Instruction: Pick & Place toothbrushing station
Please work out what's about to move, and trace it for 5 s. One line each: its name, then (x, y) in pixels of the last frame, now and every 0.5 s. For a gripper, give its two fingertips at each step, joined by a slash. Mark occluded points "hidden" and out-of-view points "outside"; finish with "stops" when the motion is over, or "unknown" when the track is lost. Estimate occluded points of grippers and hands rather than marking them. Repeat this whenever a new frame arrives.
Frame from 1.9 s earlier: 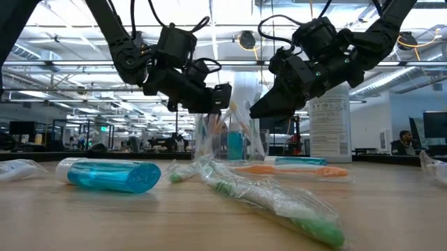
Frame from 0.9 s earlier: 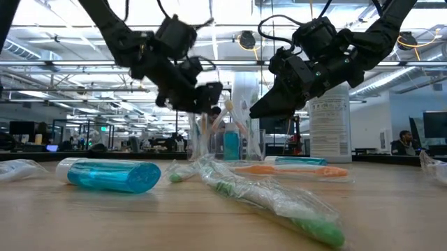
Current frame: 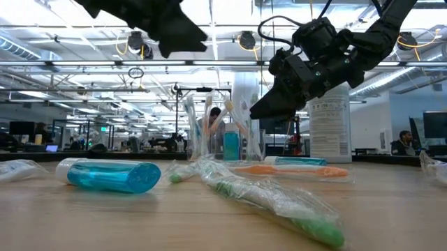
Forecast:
blue mouthwash bottle: (109, 175) (109, 175) (109, 175) (109, 175) (109, 175) (109, 175) (109, 175) (101, 178) stops
robot's left gripper: (206, 48)/(206, 39) (187, 44)/(178, 33) (143, 71)/(127, 57) (95, 72)/(52, 55) (94, 132)/(52, 127) (99, 144)/(60, 137) (107, 144)/(74, 140) (95, 162)/(61, 160) (103, 153)/(69, 155) (101, 150)/(61, 150) (102, 155)/(62, 158)
robot's right gripper: (251, 110)/(252, 115) (254, 115)/(255, 120) (255, 116)/(255, 120) (254, 114)/(255, 119) (254, 113)/(254, 118) (255, 111)/(254, 116) (256, 108)/(254, 114) (246, 87)/(243, 92) (244, 81)/(241, 85) stops

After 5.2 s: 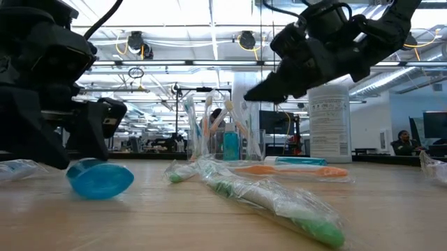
blue mouthwash bottle: (99, 179) (100, 179) (101, 179) (103, 180) (105, 180) (107, 180) (102, 181) (94, 184) (94, 184) (101, 184) (111, 182)
robot's left gripper: (102, 160)/(64, 163) (102, 161)/(63, 165) (102, 163)/(63, 168) (95, 188)/(56, 195) (101, 194)/(64, 201) (101, 191)/(65, 196) (107, 182)/(72, 183) (102, 142)/(69, 140) (99, 137)/(55, 128) (95, 191)/(44, 194) (89, 187)/(62, 189)
robot's right gripper: (249, 93)/(246, 97) (253, 102)/(250, 105) stops

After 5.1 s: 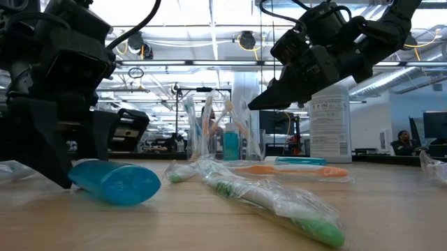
blue mouthwash bottle: (113, 182) (174, 114) (212, 81) (217, 102) (221, 125) (226, 135) (229, 139) (231, 142) stops
robot's left gripper: (94, 183)/(70, 185) (159, 114)/(147, 118) (214, 49)/(209, 54) (210, 93)/(205, 97) (215, 111)/(210, 115) (234, 113)/(223, 121) (239, 92)/(231, 103) (199, 38)/(198, 39) (152, 60)/(152, 58) (136, 102)/(134, 100) (148, 98)/(146, 96)
robot's right gripper: (253, 102)/(250, 105) (271, 128)/(267, 131) (257, 123)/(257, 122) (257, 123)/(257, 122) (252, 115)/(251, 114) (252, 116)/(252, 115) (252, 116)/(252, 116) (253, 117)/(254, 118) (245, 101)/(247, 105) (274, 70)/(274, 87) outside

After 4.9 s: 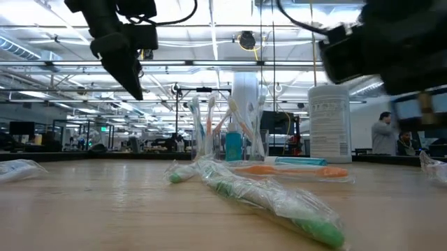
wrapped gray toothbrush: (437, 169) (437, 169) (437, 169) (432, 172) (405, 167) (379, 162) (349, 152) (308, 124) (267, 97) (253, 102) (253, 120)
robot's left gripper: (141, 101)/(139, 99) (184, 71)/(181, 72) (198, 52)/(196, 53) (197, 52)/(196, 54) (195, 57)/(193, 58) (194, 57)/(192, 59) (194, 58)/(192, 59) (190, 63)/(188, 64) (189, 65)/(188, 64) (193, 79)/(193, 78) (199, 82)/(200, 80)
robot's right gripper: (409, 43)/(416, 66) outside outside outside (401, 184)/(411, 190) (394, 188)/(394, 189) (355, 140)/(355, 140) (277, 66)/(277, 66) (259, 60)/(259, 60) (251, 87)/(251, 87) (254, 104)/(254, 104)

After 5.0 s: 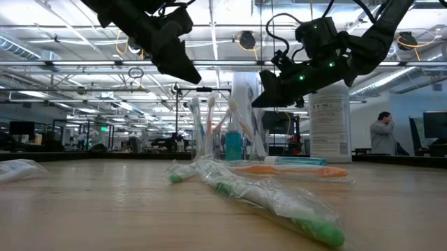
wrapped gray toothbrush: (253, 120) (250, 119) (245, 120) stops
wrapped green toothbrush: (186, 171) (186, 171) (186, 171) (186, 171) (187, 171) (188, 170) (188, 171) (178, 170) (164, 168) (153, 154) (182, 99)
robot's left gripper: (199, 82)/(200, 80) (202, 77)/(204, 73) (205, 78)/(208, 70) (194, 135)/(201, 129) (189, 169)/(199, 166) (184, 160)/(194, 155) (189, 162)/(201, 157) (182, 172)/(193, 168) (184, 172)/(190, 170) (189, 164)/(191, 163) (205, 82)/(206, 82)
robot's right gripper: (254, 104)/(254, 104) (255, 105)/(257, 105) (267, 102)/(271, 103) (270, 115)/(273, 116) (272, 118)/(272, 120) (271, 116)/(271, 118) stops

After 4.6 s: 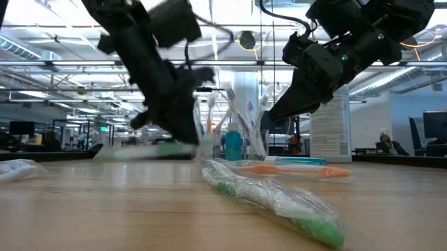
wrapped green toothbrush: (151, 151) (190, 87) (203, 85) (202, 109) (203, 118) (205, 121) stops
robot's left gripper: (195, 148)/(196, 148) (208, 67)/(208, 67) (206, 52)/(206, 52) (210, 82)/(211, 82) (209, 78)/(209, 78) (208, 90)/(209, 90) (214, 100)/(214, 100) (213, 110)/(217, 112) (204, 91)/(215, 95) (185, 64)/(194, 64) (185, 77)/(191, 75)
robot's right gripper: (270, 114)/(271, 117) (270, 114)/(271, 117) (268, 111)/(269, 114) (267, 109)/(267, 112) (267, 110)/(267, 112) (267, 110)/(267, 112) (267, 110)/(267, 112) (264, 105)/(264, 107) (263, 102)/(263, 104) (267, 128)/(267, 131) (276, 136)/(276, 138)

